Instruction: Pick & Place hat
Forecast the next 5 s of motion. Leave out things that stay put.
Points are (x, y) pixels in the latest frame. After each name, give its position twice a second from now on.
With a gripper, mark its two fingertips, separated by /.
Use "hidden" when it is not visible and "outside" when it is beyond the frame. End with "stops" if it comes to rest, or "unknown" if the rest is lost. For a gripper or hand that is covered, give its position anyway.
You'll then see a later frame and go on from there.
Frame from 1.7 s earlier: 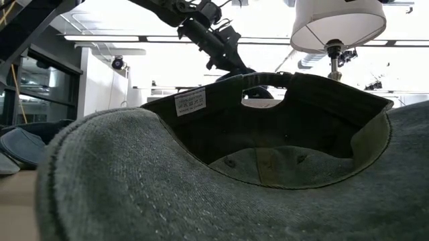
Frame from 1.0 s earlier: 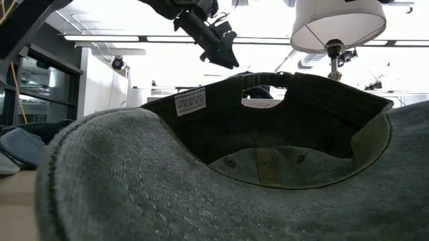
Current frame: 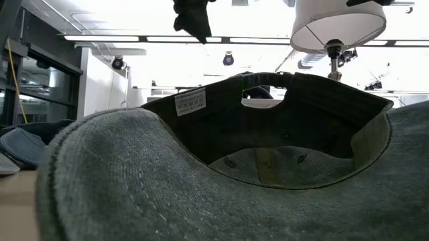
washed olive baseball cap: (255, 167) (255, 167) (255, 167) (255, 167) (255, 167) (255, 167) (255, 167) (256, 167) (256, 167) (243, 166) (246, 169)
dark green baseball cap: hidden hidden hidden hidden hidden hidden hidden hidden hidden (419, 97) (416, 59)
robot's left gripper: (206, 42)/(209, 36) (192, 53)/(195, 47) (172, 51)/(174, 43) (149, 38)/(148, 28) (148, 46)/(146, 35) (151, 43)/(148, 31) (151, 43)/(147, 30) (151, 43)/(148, 30) (152, 42)/(149, 29) (172, 21)/(169, 5) (181, 8)/outside
robot's right gripper: outside/(345, 6) outside/(351, 7) (358, 1)/(356, 15) (373, 13)/(370, 28) outside outside outside outside outside outside outside

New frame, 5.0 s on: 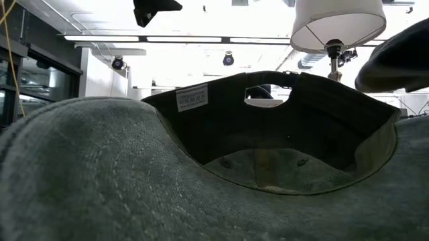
dark green baseball cap: (416, 57) (398, 40) (383, 27) (370, 20) (333, 10) (292, 7) (279, 8) (270, 10) (261, 12) (258, 8) (260, 8)
robot's left gripper: (182, 7)/outside (186, 9)/outside outside outside outside outside outside outside outside outside outside
robot's right gripper: outside (422, 33)/(422, 33) (392, 31)/(392, 31) (365, 21)/(365, 21) (324, 10)/(324, 10) (286, 3)/(286, 3) (276, 11)/(276, 12) (272, 17)/(272, 17) (268, 15)/(268, 15) (262, 9)/(262, 9) (261, 7)/(261, 7)

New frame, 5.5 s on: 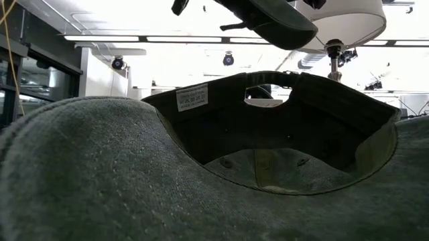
dark green baseball cap: (262, 9) (241, 20) (205, 9) (171, 21) (166, 40) (174, 59) (174, 75) (177, 82) (179, 83) (180, 82) (184, 86)
robot's left gripper: outside outside outside outside (176, 1)/(176, 0) (180, 24)/(180, 23) (186, 56)/(186, 55) (188, 67)/(188, 67) (191, 67)/(191, 66) (193, 64)/(193, 64) (198, 70)/(198, 70)
robot's right gripper: (262, 8)/(263, 9) outside/(278, 2) outside outside/(318, 0) outside/(315, 1) outside/(314, 1) outside/(312, 5) (302, 4)/(307, 11) stops

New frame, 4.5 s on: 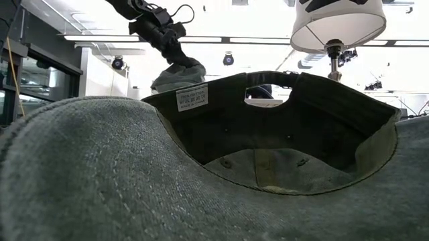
dark green baseball cap: (180, 82) (184, 86) (185, 88) (186, 89) stops
robot's left gripper: (193, 64)/(193, 64) (198, 70)/(198, 70) (200, 76)/(200, 76) (199, 72)/(198, 69) (196, 74)/(196, 71) (191, 64)/(192, 62) (193, 42)/(195, 38) (211, 19)/(215, 9) (209, 1)/outside outside outside
robot's right gripper: (301, 5)/(306, 12) (301, 5)/(306, 12) (302, 6)/(307, 13) (304, 7)/(308, 13) (305, 7)/(309, 14) (305, 7)/(309, 14) (306, 7)/(310, 14) (315, 2)/(317, 12) (335, 1)/(333, 12) (373, 23)/(371, 34) outside

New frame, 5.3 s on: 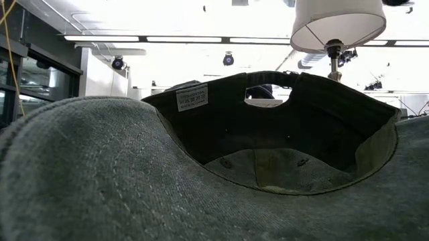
washed olive baseball cap: (247, 169) (247, 169) (261, 163) (275, 157) hidden hidden hidden hidden hidden hidden hidden
robot's right gripper: outside outside (402, 121)/(414, 134) (395, 113)/(395, 114) outside outside outside outside outside outside outside

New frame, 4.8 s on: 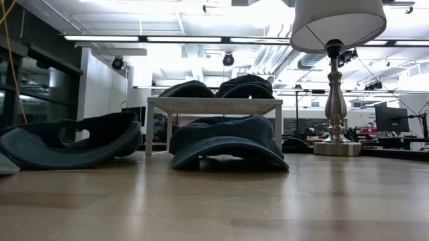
washed olive baseball cap: hidden hidden hidden hidden hidden hidden (235, 0) (230, 0) (225, 0) (239, 5) (235, 3)

